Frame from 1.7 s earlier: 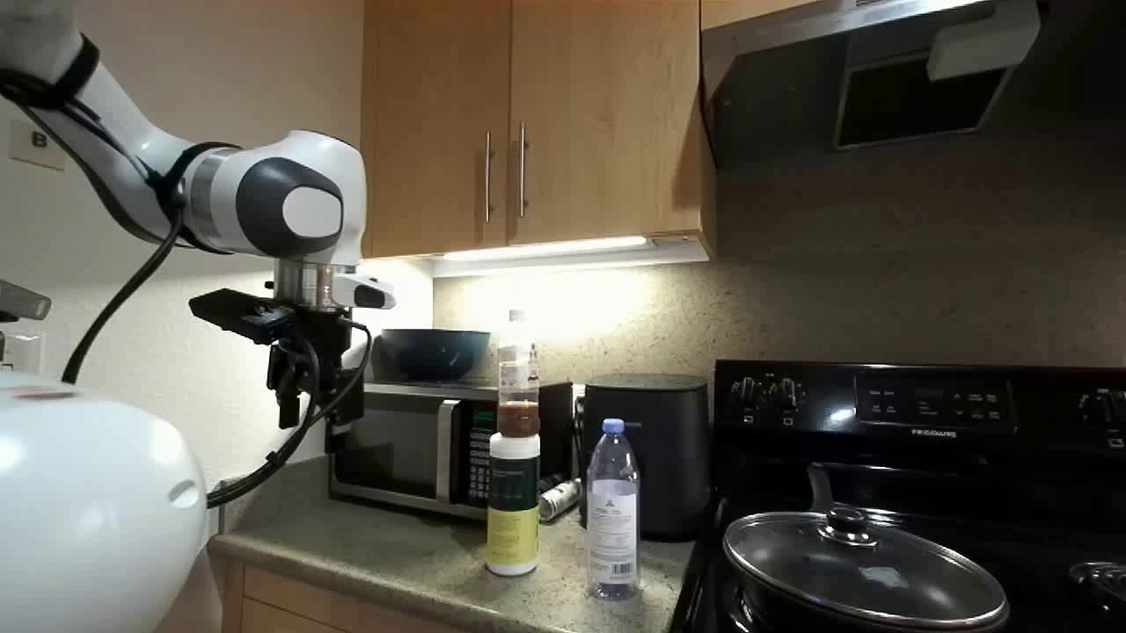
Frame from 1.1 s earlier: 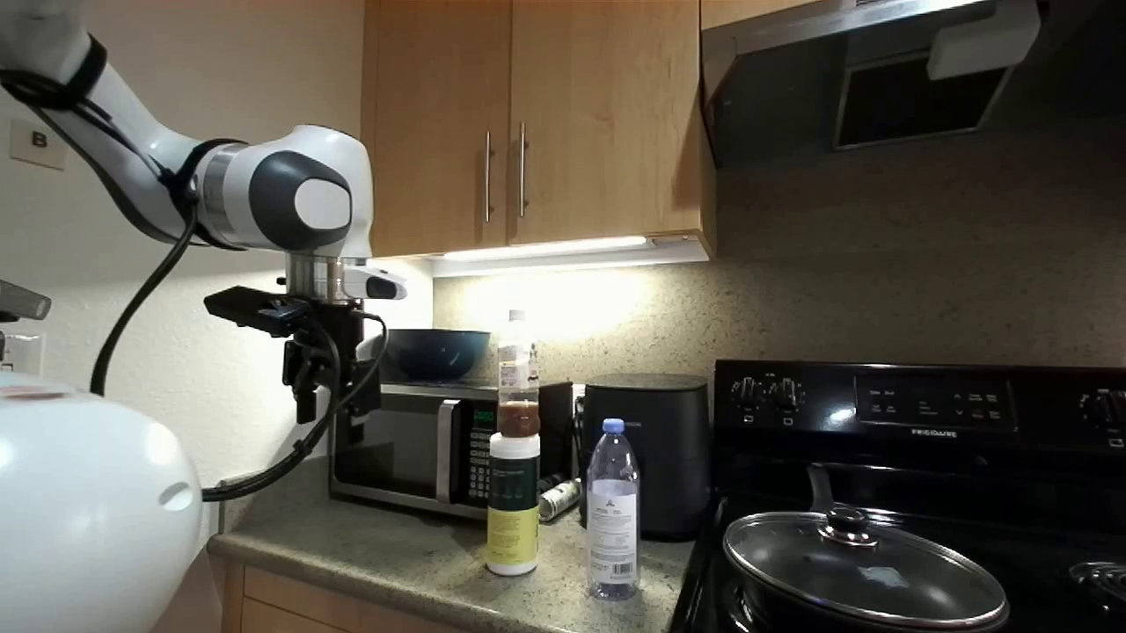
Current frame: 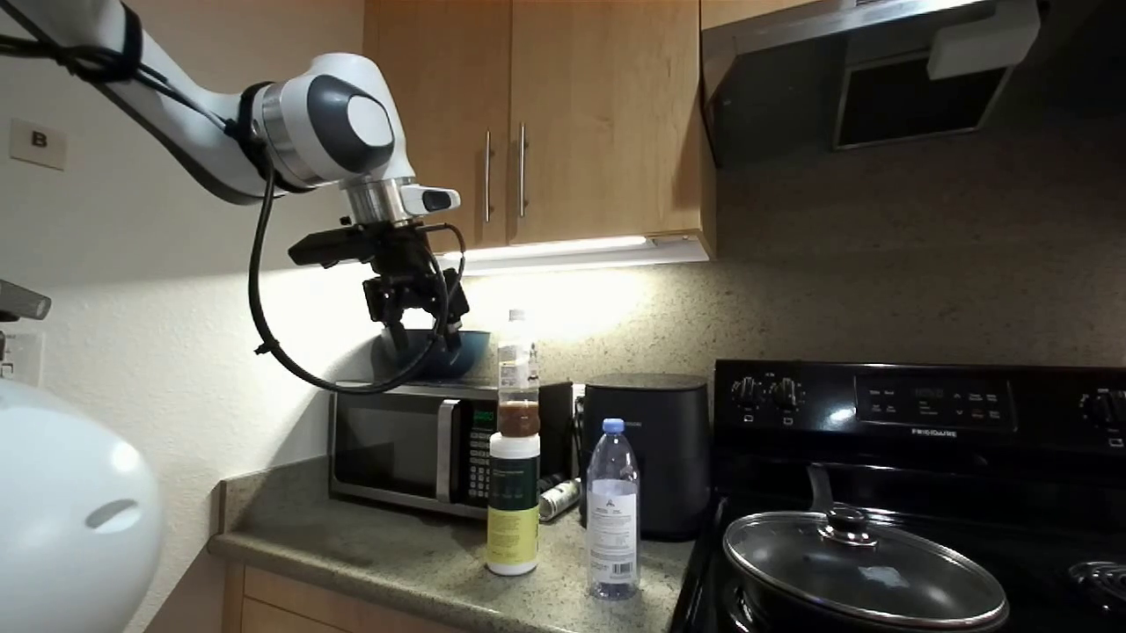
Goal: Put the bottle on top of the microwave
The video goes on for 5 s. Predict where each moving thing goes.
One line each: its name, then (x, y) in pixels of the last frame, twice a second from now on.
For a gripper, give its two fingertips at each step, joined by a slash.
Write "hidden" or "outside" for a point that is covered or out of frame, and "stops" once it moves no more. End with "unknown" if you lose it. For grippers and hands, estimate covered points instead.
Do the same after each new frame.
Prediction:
gripper: (455, 350)/(407, 351) (482, 346)/(436, 344) (512, 336)/(463, 335) (511, 335)/(462, 335) (528, 332)/(481, 331) (532, 332)/(485, 331) (531, 342)/(484, 340) (529, 343)/(482, 340) (520, 349)/(487, 347) (513, 350)/(485, 348) (520, 344)/(473, 341)

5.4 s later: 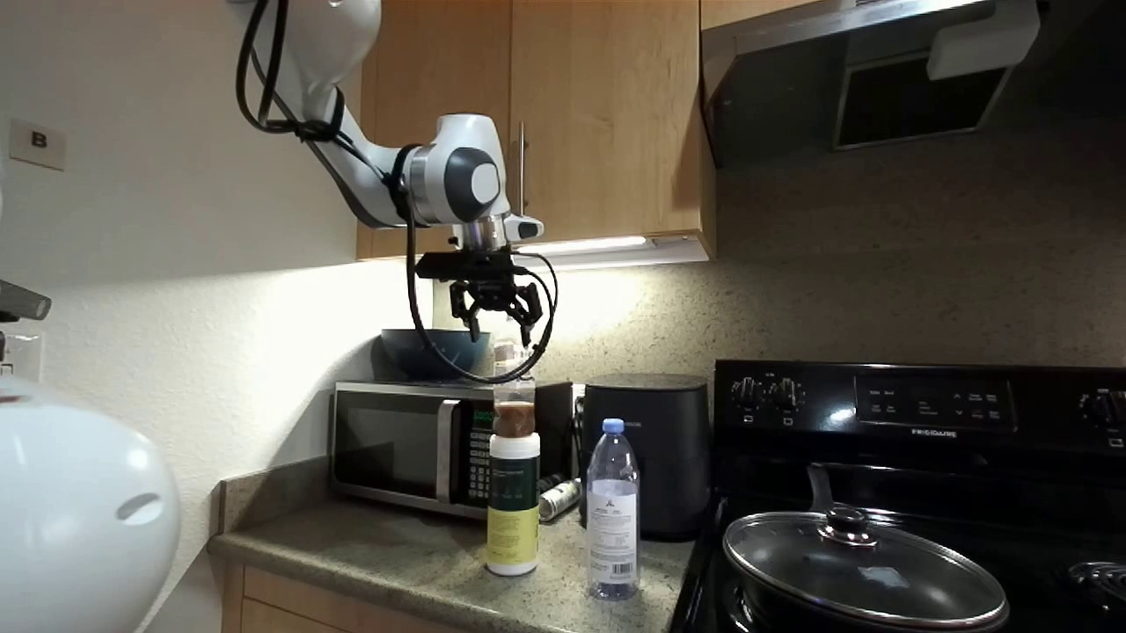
clear bottle with brown liquid: (512, 376) (512, 376) (512, 376) (512, 376) (513, 376) (512, 372) (497, 350) (488, 341) (482, 341) (494, 325) (491, 324)
gripper: (525, 344)/(479, 341) (525, 346)/(480, 342) (527, 345)/(483, 342) (534, 346)/(492, 342) (535, 349)/(497, 345) (533, 351)/(508, 349) (519, 334)/(497, 332) (496, 316)/(474, 314) (497, 318)/(475, 316) (508, 299)/(486, 298) (503, 302)/(481, 301)

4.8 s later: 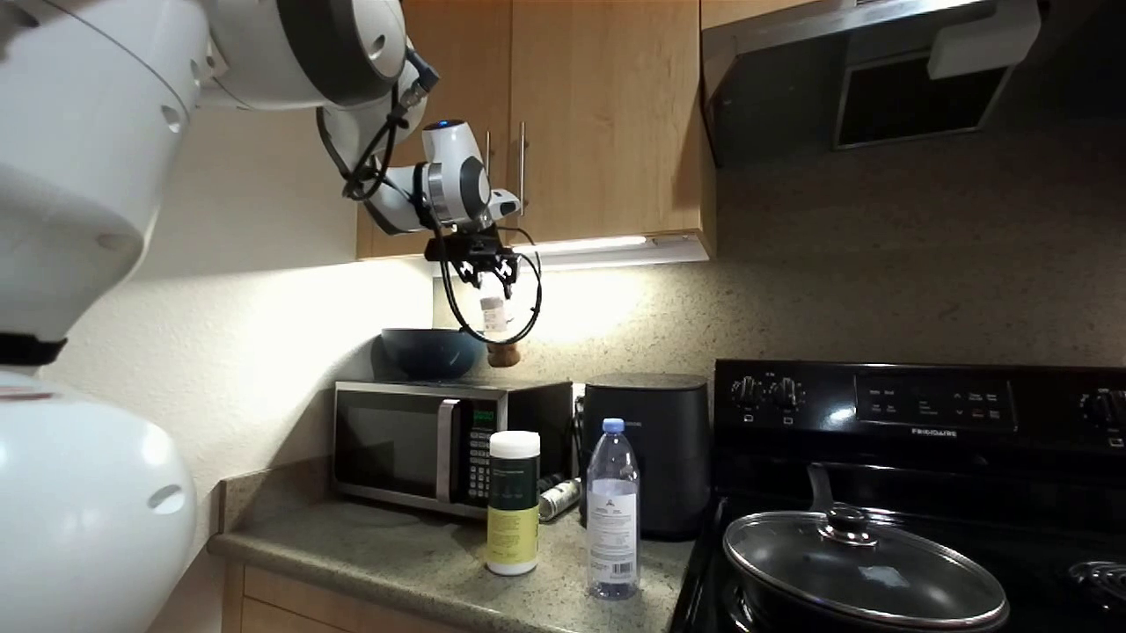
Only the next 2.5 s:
clear bottle with brown liquid: (496, 320) (483, 330) (484, 338) stops
gripper: (508, 298)/(487, 297) (496, 310)/(475, 308) (501, 312)/(474, 310) (508, 301)/(471, 298) (506, 304)/(468, 301) (499, 297)/(462, 295)

